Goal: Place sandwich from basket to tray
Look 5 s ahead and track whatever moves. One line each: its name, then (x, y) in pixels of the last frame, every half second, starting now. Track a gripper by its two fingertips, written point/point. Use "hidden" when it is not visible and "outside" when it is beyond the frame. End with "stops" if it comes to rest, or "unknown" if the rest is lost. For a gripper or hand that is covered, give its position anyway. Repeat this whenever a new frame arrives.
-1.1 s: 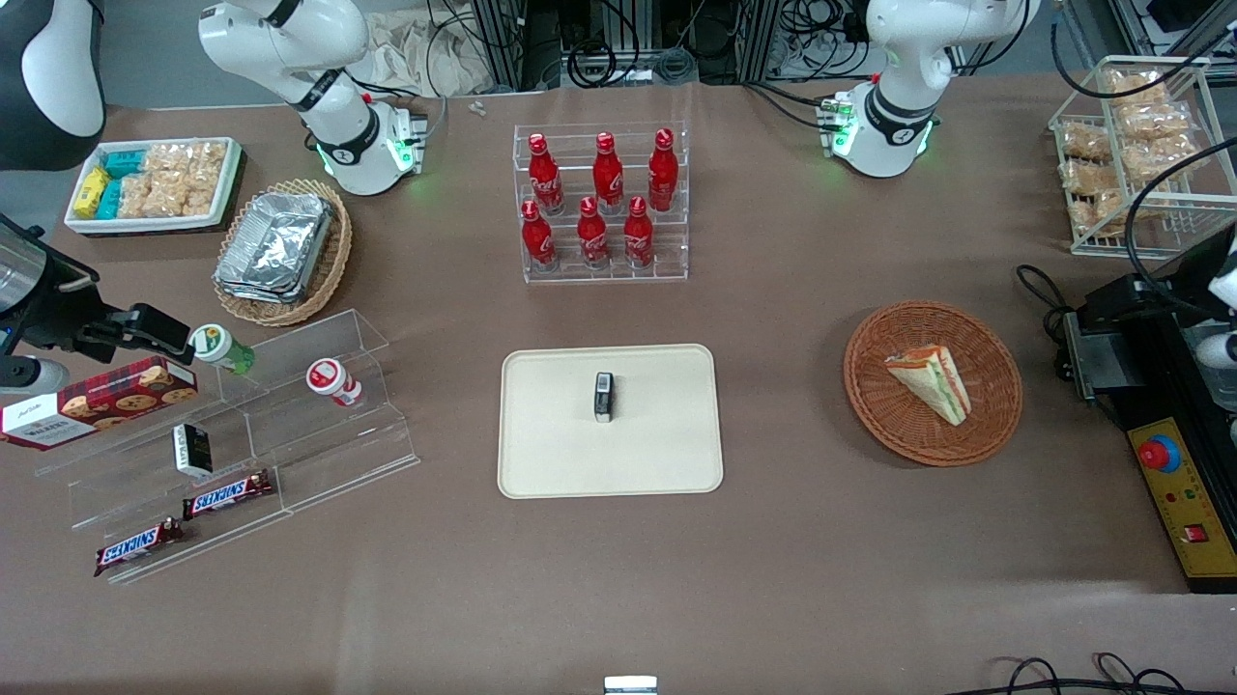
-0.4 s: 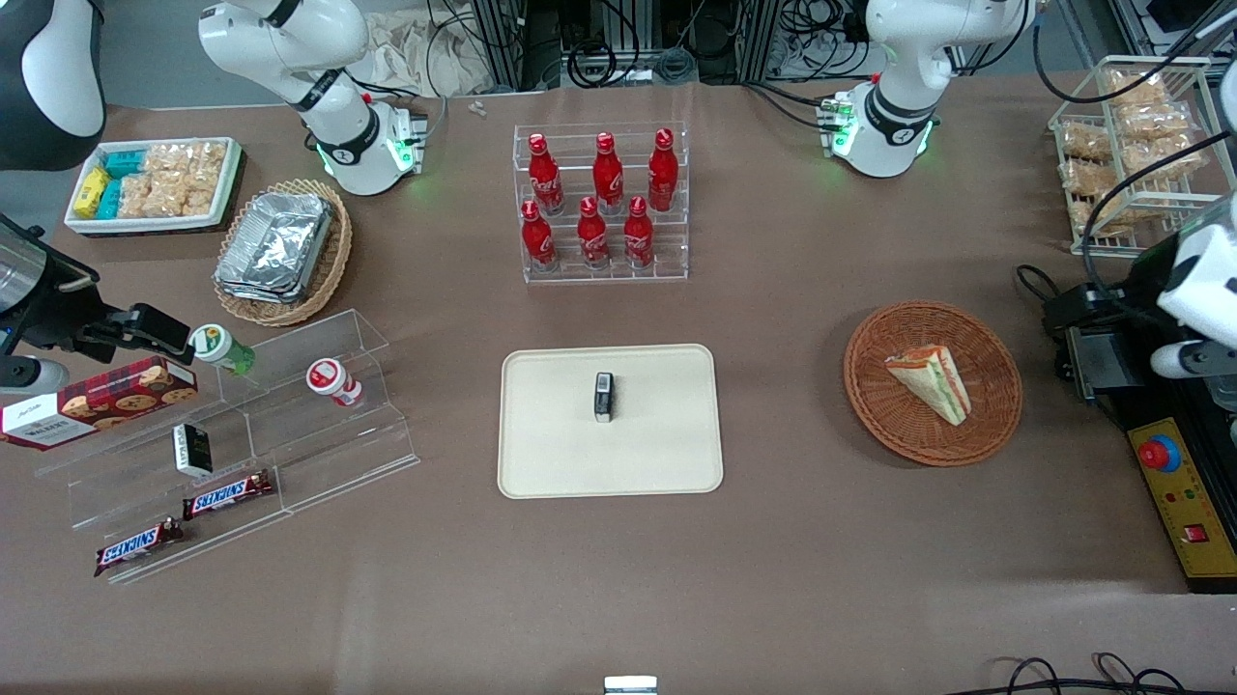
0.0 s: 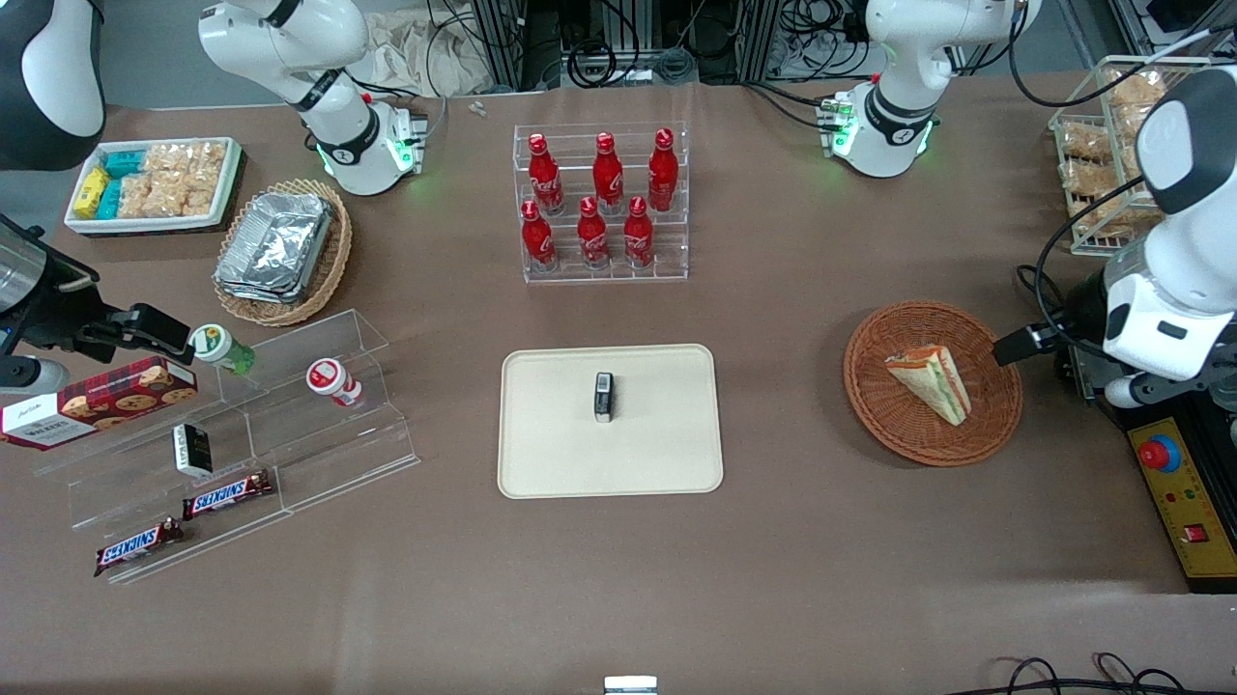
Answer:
wrapped triangular sandwich: (932, 380) (932, 380) (932, 380) (932, 380) (932, 380) (930, 382) (941, 384) (994, 352) (932, 337) hidden hidden
gripper: (1002, 360)/(1064, 336) (978, 376)/(1023, 341) (959, 392)/(989, 351) (936, 393)/(963, 352) (922, 391)/(948, 351) (920, 394)/(937, 367) (935, 388)/(943, 375) (989, 353)/(995, 344) (952, 318)/(965, 312) (794, 352)/(807, 350) (714, 398)/(725, 397)

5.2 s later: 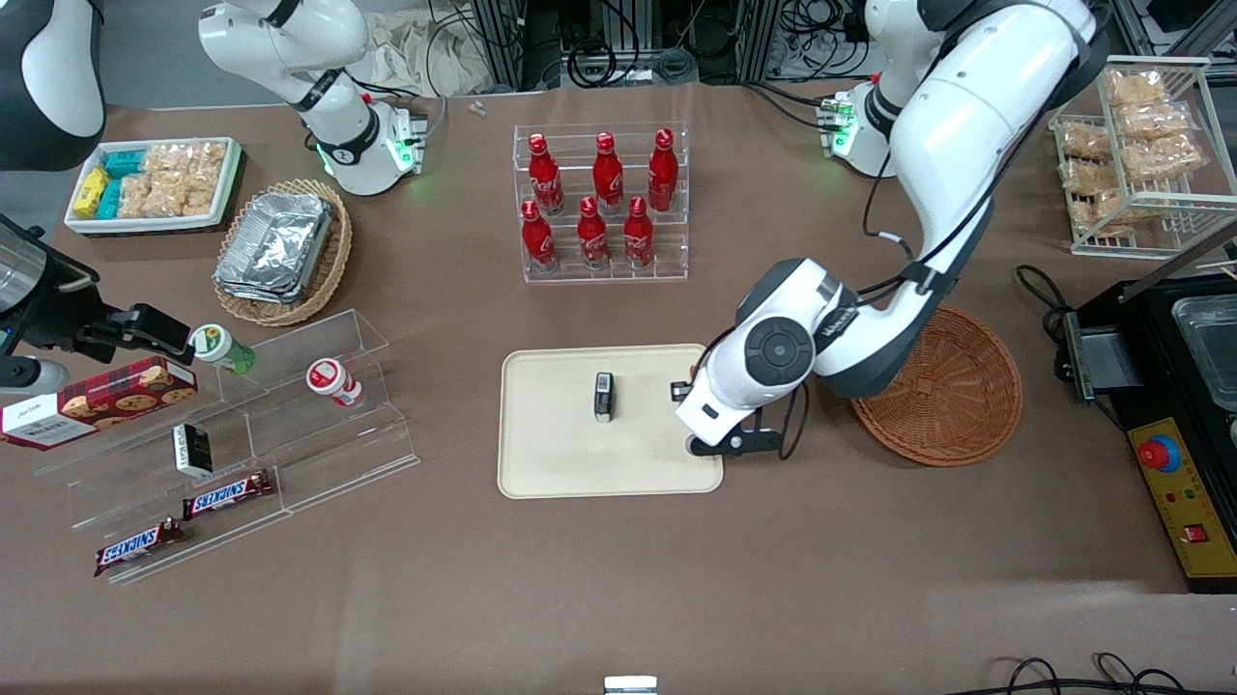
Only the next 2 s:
gripper: (699, 400)/(710, 399) (684, 404)/(696, 403) (666, 414)/(713, 410) (703, 426)/(760, 412) (834, 382)/(898, 356)

